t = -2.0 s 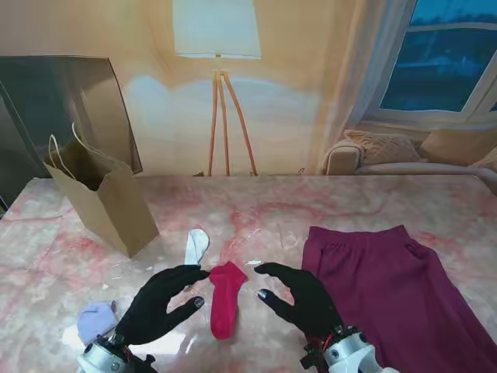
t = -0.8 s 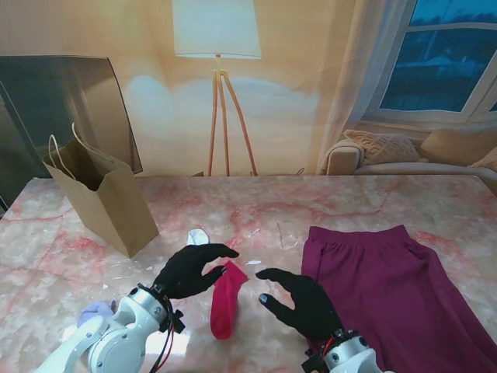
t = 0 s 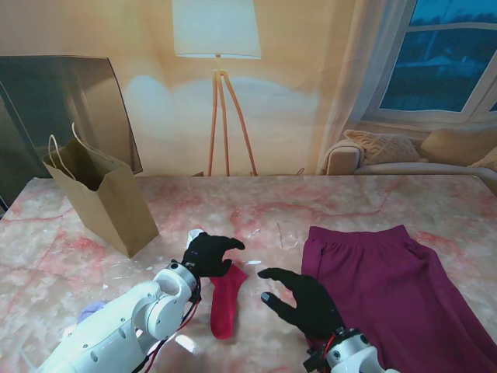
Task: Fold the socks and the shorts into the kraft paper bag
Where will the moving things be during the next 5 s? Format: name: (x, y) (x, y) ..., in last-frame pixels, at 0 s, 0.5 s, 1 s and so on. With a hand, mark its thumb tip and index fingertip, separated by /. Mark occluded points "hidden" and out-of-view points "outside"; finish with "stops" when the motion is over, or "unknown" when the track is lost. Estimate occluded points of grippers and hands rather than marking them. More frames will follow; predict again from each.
red sock: (226, 298) (226, 298) (226, 298) (224, 301) (225, 301) (225, 301) (227, 290) (224, 292) (218, 308) (219, 307) (221, 303)
left robot hand: (230, 262)/(244, 248) (231, 265)/(240, 254) (230, 272)/(237, 263) (230, 275)/(234, 269) (232, 274)/(235, 267) (231, 274)/(234, 268) (228, 262)/(229, 255) (222, 263)/(224, 256) (217, 278)/(219, 267) (218, 277)/(226, 256) (220, 273)/(225, 268)

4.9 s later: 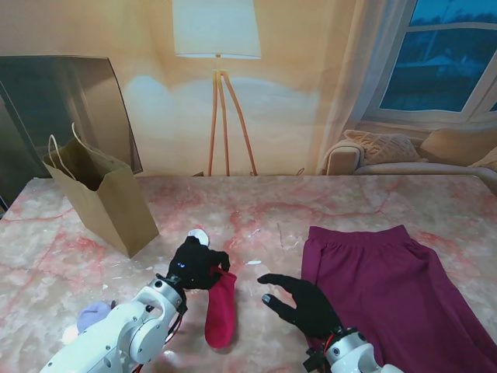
red sock: (221, 305) (225, 295) (230, 302) (233, 314) (243, 326) (252, 333) (254, 336) (256, 340) stops
left robot hand: (220, 274)/(225, 270) (223, 267)/(226, 262) (223, 279)/(225, 272) (225, 298)/(224, 290) (235, 308)/(232, 300) (244, 326)/(242, 318) (248, 337)/(248, 327) (256, 345)/(252, 334) (264, 354)/(258, 341) (270, 348)/(258, 339) (260, 319)/(250, 314)

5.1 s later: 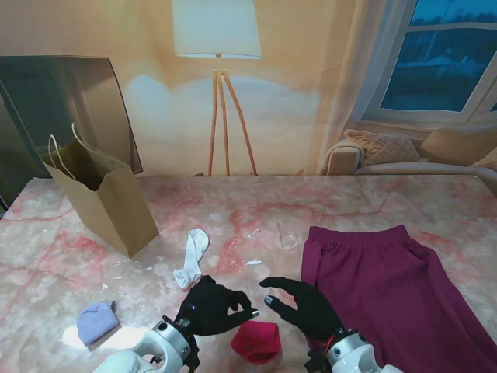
red sock: (257, 342) (257, 342) (257, 342) (257, 340) (256, 333) (254, 323) (242, 313) (231, 302) (218, 281) (192, 237) (152, 180)
left robot hand: (257, 312)/(248, 309) (252, 319)/(258, 291) (251, 332)/(255, 308) (249, 333)/(251, 315) (248, 327)/(253, 308) (246, 315)/(248, 303) (235, 306)/(237, 297) (222, 295)/(227, 286) (208, 275)/(213, 266) (181, 232)/(185, 223) (141, 174)/(144, 165)

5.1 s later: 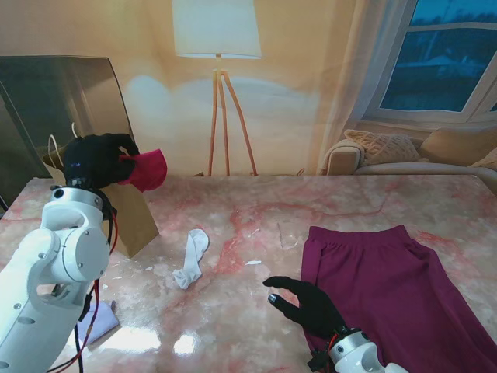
red sock: (144, 169) (107, 143) (92, 156) (95, 162) hidden hidden hidden hidden hidden hidden hidden
left robot hand: (134, 163)/(136, 155) (98, 134)/(99, 126) (88, 145)/(89, 137) (93, 151)/(94, 142) (98, 153)/(97, 139) (119, 147)/(116, 128) (155, 199)/(156, 188) (169, 259)/(174, 252) (179, 288)/(193, 274) (182, 286)/(192, 277) (180, 283)/(188, 276)

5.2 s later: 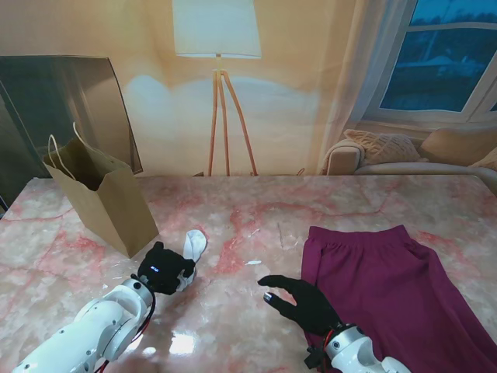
white sock: (189, 260) (189, 258) (195, 258) (199, 260) (219, 279) (209, 288) (213, 290) (222, 291) (224, 291) (227, 296) (228, 297)
left robot hand: (179, 282)/(186, 276) (179, 272)/(183, 265) (183, 263)/(187, 255) (188, 259)/(192, 251) (197, 265)/(202, 258) (182, 277)/(183, 270) (192, 280)/(185, 274) (219, 278)/(209, 271) (235, 282)/(226, 275) (243, 284)/(232, 279) (234, 283)/(228, 276)

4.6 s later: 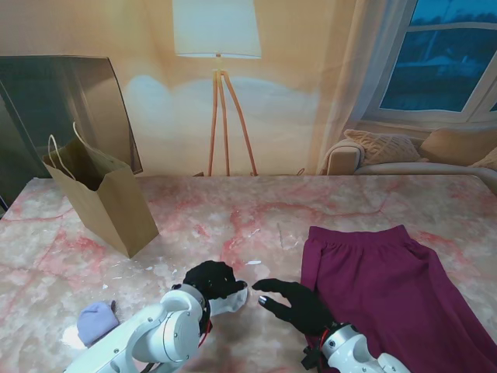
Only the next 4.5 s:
white sock: (228, 297) (228, 296) (228, 296) (228, 296) (228, 297) (224, 295) (218, 292) (199, 254) (161, 208) (120, 164)
left robot hand: (245, 284)/(233, 281) (230, 283)/(226, 275) (216, 281)/(220, 269) (223, 291)/(225, 268) (225, 295)/(224, 278) (221, 292)/(220, 282) (214, 286)/(215, 277) (194, 250)/(194, 241) (157, 203)/(155, 194) (116, 157)/(112, 147)

